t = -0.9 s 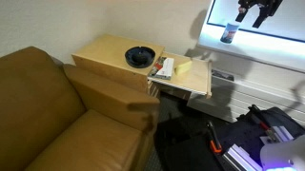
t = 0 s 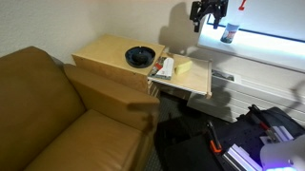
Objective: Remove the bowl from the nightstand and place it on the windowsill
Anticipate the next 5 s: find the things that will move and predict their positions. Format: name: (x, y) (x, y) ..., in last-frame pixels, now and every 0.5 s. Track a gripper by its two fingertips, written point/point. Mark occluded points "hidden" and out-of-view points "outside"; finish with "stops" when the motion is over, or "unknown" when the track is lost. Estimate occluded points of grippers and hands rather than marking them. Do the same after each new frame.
dark blue bowl: (140, 57) (140, 57) (140, 57) (140, 57) (140, 57) (140, 57) (140, 57) (140, 57) (140, 57) (139, 56) (148, 43)
gripper: (214, 29)/(198, 32) (207, 24)/(191, 27) (188, 39)/(172, 39) (161, 45)/(147, 42) (161, 45)/(147, 43) (160, 51)/(147, 49) (161, 54)/(148, 52) (164, 57)/(154, 56) (157, 56)/(152, 56) (156, 56)/(155, 56) (153, 44)/(153, 43)

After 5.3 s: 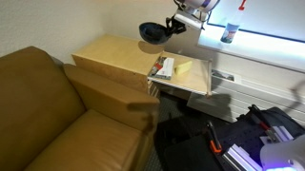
dark blue bowl: (155, 33) (197, 39) (216, 42) (213, 43) (224, 36) (247, 42) (255, 46) (254, 45) (253, 44) (251, 43) (248, 42)
spray bottle with red nozzle: (233, 26) (233, 26) (233, 26) (233, 26) (233, 25) (239, 30) (242, 33) (242, 33) stops
gripper: (169, 37)/(168, 36) (213, 40)/(212, 40) (240, 45)/(239, 45) (227, 49)/(226, 49) (235, 42)/(234, 42) (264, 47)/(263, 46) (267, 53)/(266, 53) (261, 50)/(260, 49) (252, 51)/(249, 48) (246, 48)/(240, 42) (245, 43)/(241, 35)

